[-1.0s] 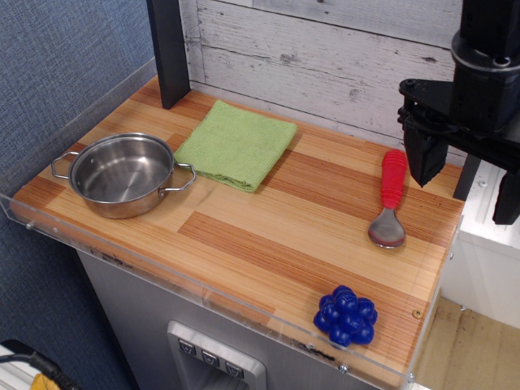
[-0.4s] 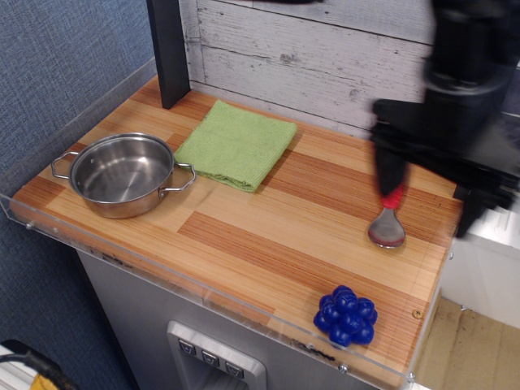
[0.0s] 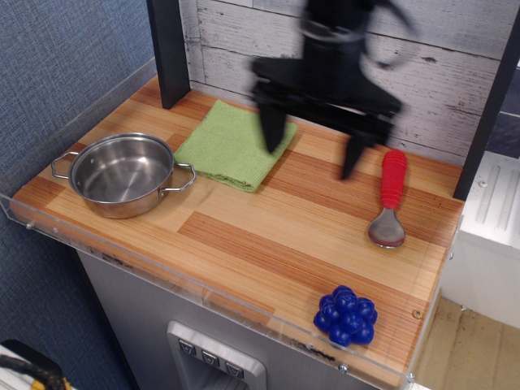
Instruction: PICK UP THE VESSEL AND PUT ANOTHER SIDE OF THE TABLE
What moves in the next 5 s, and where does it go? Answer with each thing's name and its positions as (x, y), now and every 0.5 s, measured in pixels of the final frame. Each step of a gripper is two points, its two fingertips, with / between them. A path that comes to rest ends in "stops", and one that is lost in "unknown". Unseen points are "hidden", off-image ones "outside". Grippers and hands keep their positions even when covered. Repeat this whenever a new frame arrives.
steel pot with two handles: (123, 175) (123, 175) (123, 175) (123, 175) (123, 174) (115, 174) (100, 177) (117, 174) (164, 173) (198, 185) (246, 204)
black robot gripper: (271, 153)/(344, 179) (169, 153)/(235, 169) (124, 168)/(180, 189) (107, 179)/(154, 203) (109, 191)/(147, 215) (113, 197)/(139, 216) (122, 195)/(135, 206) (135, 181)/(146, 191) (185, 181)/(194, 191) (219, 191)/(231, 201) (270, 213)/(282, 224)

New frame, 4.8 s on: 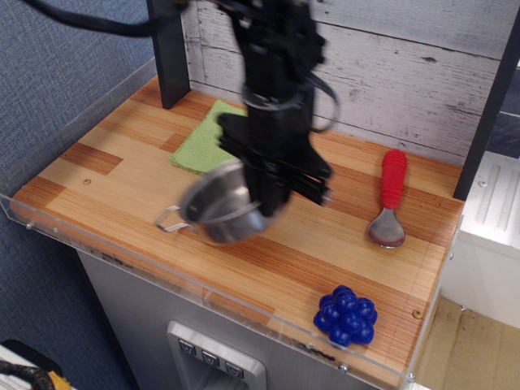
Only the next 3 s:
steel pot with two handles: (235, 200) (264, 209) (274, 215) (276, 219) stops
black robot gripper: (256, 206)/(267, 216) (291, 225)/(305, 236) (302, 237)/(319, 250) (296, 235)/(330, 251) (288, 174)/(334, 196) (274, 109)/(326, 134) (236, 76)/(286, 96)

